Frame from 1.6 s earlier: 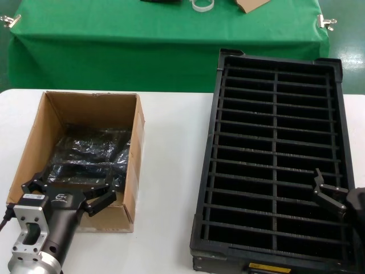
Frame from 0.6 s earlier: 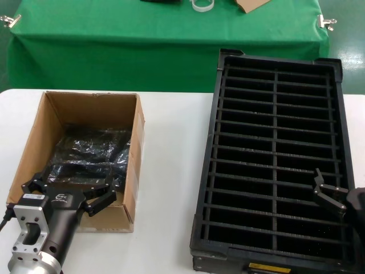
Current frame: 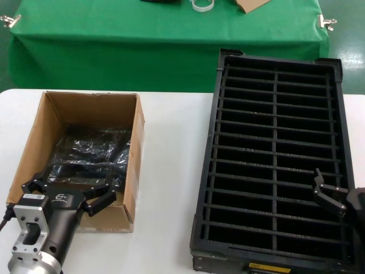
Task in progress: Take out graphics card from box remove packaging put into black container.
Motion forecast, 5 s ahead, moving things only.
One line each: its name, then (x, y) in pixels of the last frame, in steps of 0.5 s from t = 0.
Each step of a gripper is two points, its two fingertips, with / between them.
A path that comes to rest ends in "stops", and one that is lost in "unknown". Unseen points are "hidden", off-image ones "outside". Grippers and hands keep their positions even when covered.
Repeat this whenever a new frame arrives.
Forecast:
robot's left gripper: (45, 165)/(106, 168) (38, 157)/(100, 160) outside/(36, 116) (20, 91)/(72, 132) (48, 101)/(83, 145) (63, 112)/(87, 158) (75, 120)/(91, 166) (78, 124)/(89, 169) (73, 125)/(85, 169) (75, 130)/(88, 167) (79, 128)/(88, 150)

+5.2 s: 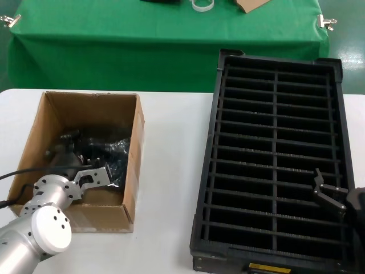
graphics card: (88, 150) (90, 141) (83, 123) (68, 103) (48, 78) (35, 58) (38, 67) (44, 82) (54, 90) (65, 94) (76, 98)
translucent antistatic bag: (94, 149) (94, 140) (89, 120) (76, 96) (59, 70) (47, 49) (50, 59) (57, 76) (65, 87) (75, 94) (84, 101)
robot's left gripper: (81, 129)/(87, 144) (86, 123)/(89, 129) (76, 110)/(77, 112) (49, 84)/(51, 87) (23, 58)/(26, 60) (3, 35)/(8, 37) outside (14, 56)/(18, 59) (28, 65)/(31, 68) (60, 73)/(62, 75) (69, 82)/(71, 84)
robot's right gripper: (313, 170)/outside (313, 170)/outside (313, 170)/outside (313, 170)/outside (313, 170)/outside (313, 170)/outside (278, 150)/(335, 124) (208, 141)/(252, 99) (162, 145)/(197, 99) (155, 140)/(178, 108) (149, 133)/(157, 121)

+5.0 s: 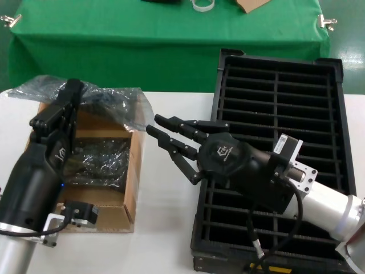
graphics card: (76, 98) (87, 106) (96, 112) (101, 116) (105, 122) (112, 127) (115, 132) (114, 136) (118, 134) (149, 114) (190, 101)
translucent antistatic bag: (84, 101) (93, 109) (101, 115) (106, 119) (109, 124) (116, 129) (118, 134) (115, 135) (105, 129) (67, 103) (21, 71)
robot's left gripper: (69, 82)/(71, 84) (79, 90)/(81, 92) (94, 100)/(96, 102) (98, 102)/(100, 104) (102, 110)/(103, 112) (109, 115)/(111, 117) (113, 124)/(114, 126) (106, 121)/(107, 123) (95, 116)/(96, 118) (57, 97)/(59, 99) outside
robot's right gripper: (149, 133)/(157, 121) (147, 127)/(150, 124) (146, 130)/(148, 127) (143, 136)/(144, 133) (138, 140)/(142, 134) (133, 151)/(146, 131) (137, 149)/(146, 133) (140, 145)/(144, 138) (140, 139)/(144, 133) (167, 125)/(171, 119) (213, 106)/(218, 100)

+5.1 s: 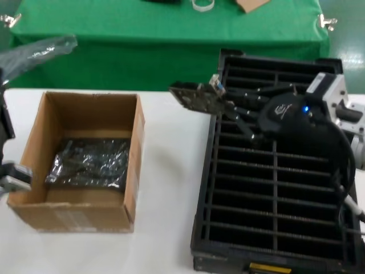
graphics card: (199, 98) (235, 90) (256, 85) (259, 79) (253, 82) (252, 93) (252, 105) (251, 113) (252, 120) (258, 121) (256, 138)
translucent antistatic bag: (11, 64) (35, 26) (56, 45) (139, 50) (171, 108) (168, 131) (165, 154) (170, 163) (174, 171) stops
robot's left gripper: outside outside/(4, 46) (33, 50)/(36, 50) (113, 54)/(116, 54) (148, 111)/(151, 111) (146, 148)/(149, 149) (146, 148)/(151, 149) (141, 139)/(153, 140) (132, 138)/(164, 143) (122, 143)/(166, 149) (120, 141)/(169, 147)
robot's right gripper: (219, 104)/(223, 98) (243, 87)/(248, 82) (259, 81)/(263, 75) (259, 75)/(264, 69) (252, 78)/(257, 72) (252, 82)/(257, 77) (249, 100)/(253, 94) (253, 106)/(256, 100) (252, 114)/(255, 108) (271, 111)/(275, 106) (267, 130)/(270, 124)

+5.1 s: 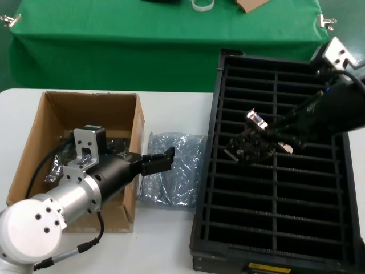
graphics card: (254, 144) (252, 151) (252, 157) (253, 160) (254, 160) (253, 157) (250, 152) (239, 162) stops
translucent antistatic bag: (174, 171) (173, 171) (173, 171) (174, 171) (174, 170) (171, 168) (169, 161) stops
robot's left gripper: (121, 141)/(170, 147) (116, 137)/(165, 142) (116, 137)/(165, 141) (115, 138)/(164, 143) (110, 140)/(159, 145) (107, 141)/(155, 144) (105, 139)/(153, 143) (102, 139)/(150, 142) (101, 127)/(149, 131) (96, 80)/(147, 87) (88, 70)/(142, 76)
robot's right gripper: (266, 134)/(269, 129) (263, 147)/(265, 141) (266, 157)/(268, 151) (272, 159)/(273, 153) (269, 152)/(270, 146) (258, 148)/(259, 142) (254, 143)/(254, 137) (251, 145)/(253, 134) (253, 111)/(259, 88) (245, 60)/(270, 17) (243, 41)/outside

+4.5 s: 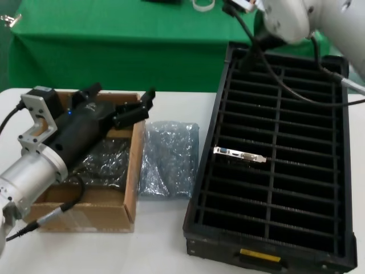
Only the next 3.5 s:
robot's left gripper: (96, 80)/(147, 87) (88, 70)/(142, 76) (84, 80)/(139, 86) (77, 97)/(133, 103) (68, 116)/(126, 122) (58, 137)/(117, 142) (48, 160)/(108, 163) (45, 165)/(106, 168)
robot's right gripper: (245, 60)/(270, 17) (243, 41)/outside (220, 75)/(261, 28) (195, 108)/(238, 65) (201, 122)/(249, 86) (238, 133)/(293, 110) (297, 160)/(358, 151) (311, 168)/outside

